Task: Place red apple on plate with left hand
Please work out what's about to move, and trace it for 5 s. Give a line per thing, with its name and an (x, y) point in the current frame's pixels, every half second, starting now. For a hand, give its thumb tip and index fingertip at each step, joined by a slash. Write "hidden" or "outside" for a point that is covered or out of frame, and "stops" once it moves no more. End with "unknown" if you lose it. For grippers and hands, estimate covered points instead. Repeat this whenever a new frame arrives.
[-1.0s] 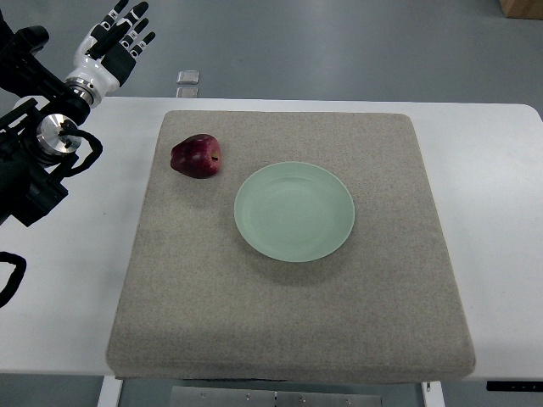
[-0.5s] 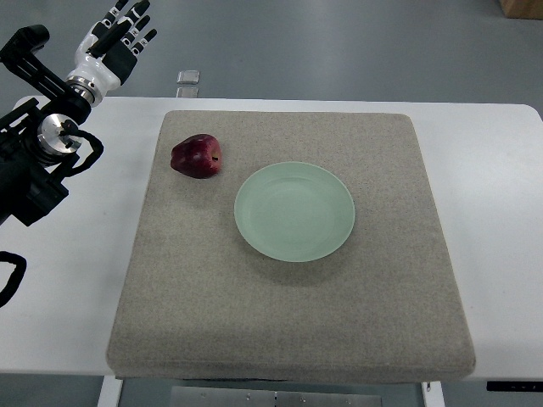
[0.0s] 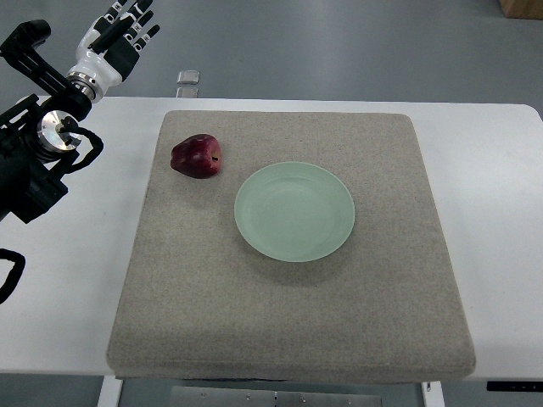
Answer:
red apple: (197, 156) (197, 156) (197, 156) (197, 156) (197, 156) (197, 156) (197, 156) (197, 153) (198, 151) (235, 147) (276, 166)
left robot hand: (151, 0)/(130, 0) (162, 2)/(138, 1) (190, 78)/(191, 30) (195, 125)/(217, 69) (194, 154)/(229, 99) (194, 167)/(230, 114) (194, 180)/(231, 130) (197, 177)/(227, 135) (199, 174)/(223, 140) (234, 172)/(262, 137) (272, 192)/(305, 157)

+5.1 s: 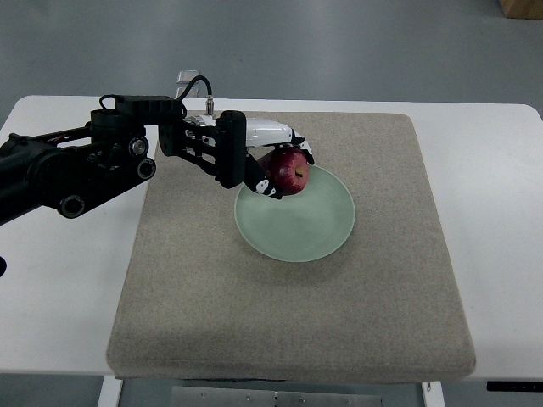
red apple: (284, 171) (294, 186) (293, 195) (291, 196) (291, 192) stops
left robot hand: (280, 198)/(313, 163) (290, 212)/(323, 179) (290, 221)/(324, 187) (286, 221)/(325, 183) (273, 207)/(316, 155) (254, 169)/(284, 114) (237, 105)/(241, 43) (204, 63)/(190, 31) (175, 24)/(144, 20) (186, 31)/(165, 26) (186, 31)/(167, 26)

